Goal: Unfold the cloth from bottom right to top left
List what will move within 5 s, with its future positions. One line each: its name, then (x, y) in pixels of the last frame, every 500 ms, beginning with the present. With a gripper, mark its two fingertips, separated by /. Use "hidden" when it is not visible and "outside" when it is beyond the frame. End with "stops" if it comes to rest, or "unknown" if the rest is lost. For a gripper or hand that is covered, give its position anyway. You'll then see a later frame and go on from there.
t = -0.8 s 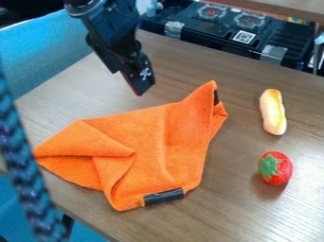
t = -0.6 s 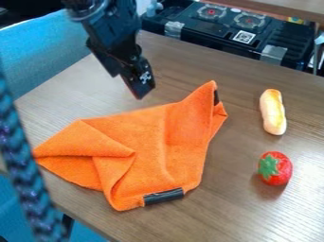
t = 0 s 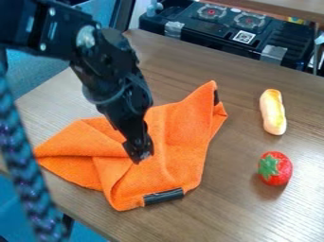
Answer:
orange cloth: (140, 149) (140, 149) (140, 149) (140, 149) (140, 149) (137, 144) (135, 142) (135, 130) (133, 123) (130, 118) (125, 119)
black robot gripper: (137, 163)/(116, 131) (141, 178)/(123, 147) (147, 191)/(132, 165) (153, 206)/(142, 189) (151, 209)/(145, 203) (141, 185)/(137, 181) (138, 130)/(133, 127) (136, 78)/(131, 75) (125, 56)/(120, 53) (107, 49)/(102, 46) (97, 49)/(89, 45)

